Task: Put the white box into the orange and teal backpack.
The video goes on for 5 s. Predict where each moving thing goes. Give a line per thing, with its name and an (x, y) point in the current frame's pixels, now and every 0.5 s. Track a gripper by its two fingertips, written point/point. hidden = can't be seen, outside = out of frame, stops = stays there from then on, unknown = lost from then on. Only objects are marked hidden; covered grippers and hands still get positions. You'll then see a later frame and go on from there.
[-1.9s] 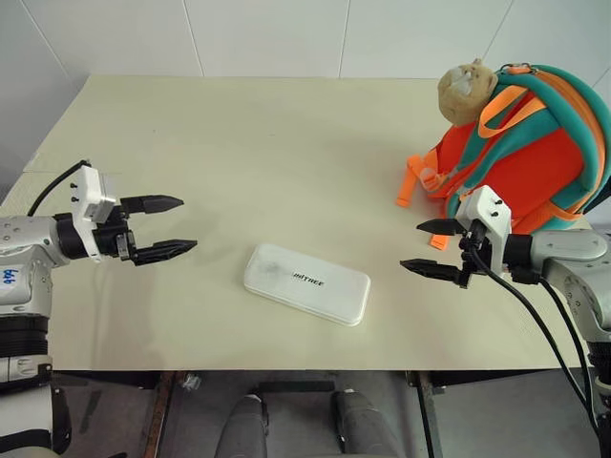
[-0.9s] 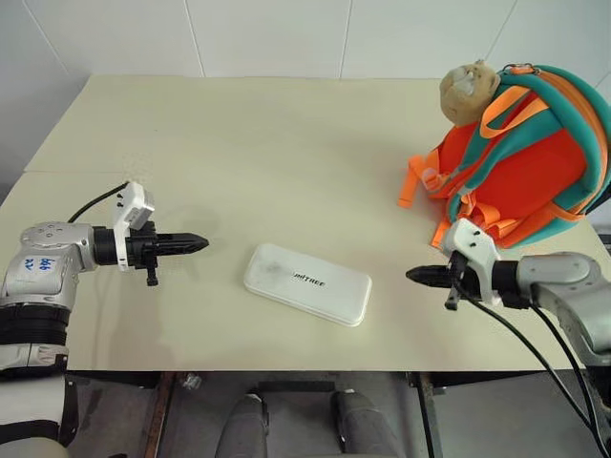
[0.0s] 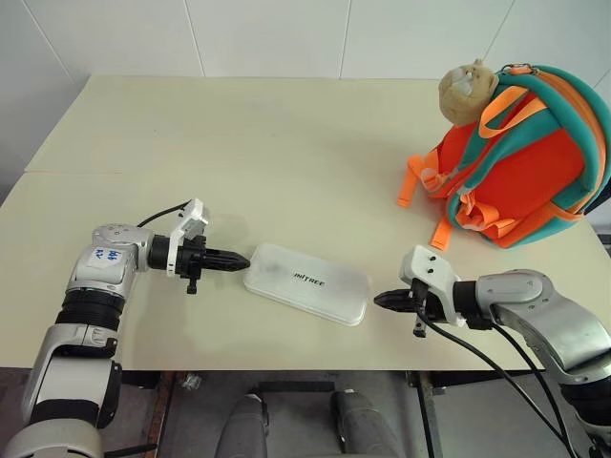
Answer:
orange and teal backpack: (523, 157) (523, 157) (523, 157) (523, 157) (523, 157) (523, 157) (523, 157) (528, 160) (535, 165) (532, 163) (525, 160)
tan plush zipper charm: (467, 94) (467, 94) (467, 94) (467, 94) (467, 94) (467, 94) (467, 94) (471, 96) (479, 100) (475, 99) (469, 97)
left gripper: (250, 262)/(250, 265) (247, 260)/(247, 262) (248, 267)/(248, 270) (248, 275)/(248, 278) (247, 274)/(247, 277) (234, 270)/(242, 277) (234, 285)/(246, 282) (251, 293)/(266, 281) (267, 290)/(284, 280) (270, 283)/(280, 281) (266, 273)/(274, 270)
right gripper: (373, 299)/(373, 302) (372, 292)/(372, 295) (373, 289)/(373, 291) (373, 285)/(373, 288) (377, 281)/(377, 284) (404, 254)/(395, 282) (408, 244)/(394, 282) (397, 247)/(383, 284) (387, 249)/(374, 286) (418, 223)/(397, 256) (486, 181)/(448, 202)

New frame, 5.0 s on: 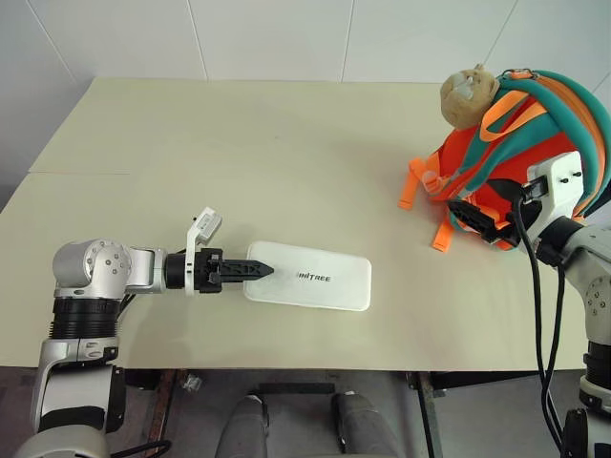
white box: (307, 277) (297, 257) (253, 212) (213, 163) (210, 143) (204, 107) (234, 146) (294, 174) hidden hidden hidden
orange and teal backpack: (525, 160) (523, 159) (503, 154) (406, 171) (384, 202) (384, 206) (385, 204) stops
tan plush zipper charm: (469, 97) (465, 94) (435, 100) (334, 142) (310, 199) (312, 206) (314, 200) (306, 198) (302, 196) (301, 191) (305, 191)
left gripper: (266, 273)/(274, 270) (258, 257)/(265, 253) (221, 215)/(227, 212) (181, 170)/(188, 169) (162, 149)/(172, 153) (137, 114)/(151, 126) (171, 141)/(184, 160) (255, 158)/(262, 181) (277, 162)/(278, 197) (260, 164)/(261, 207) (286, 168)/(300, 206)
right gripper: (486, 181)/(448, 202) (482, 154)/(447, 167) (453, 126)/(415, 140) (373, 158)/(344, 180) (361, 228)/(346, 251) (363, 243)/(352, 262) (364, 240)/(353, 258) (357, 238)/(346, 255) (352, 235)/(340, 252) (349, 232)/(337, 248) (348, 233)/(335, 249)

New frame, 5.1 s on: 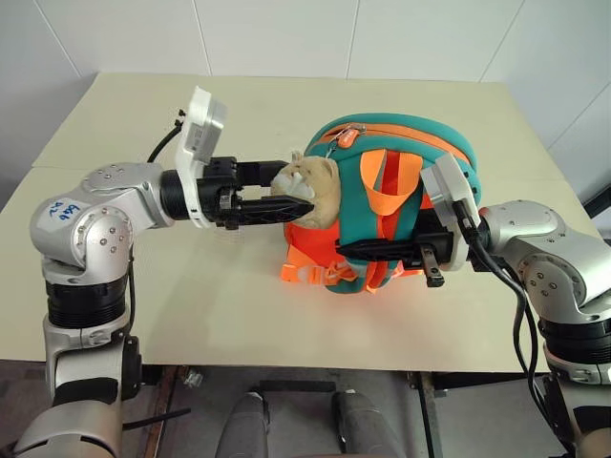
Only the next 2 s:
tan plush zipper charm: (305, 192) (291, 183) (277, 199) (269, 223) (266, 228)
left gripper: (298, 169)/(314, 206) (281, 171)/(288, 184) (268, 186)/(275, 199) (262, 211)/(268, 222) (261, 213)/(266, 224)

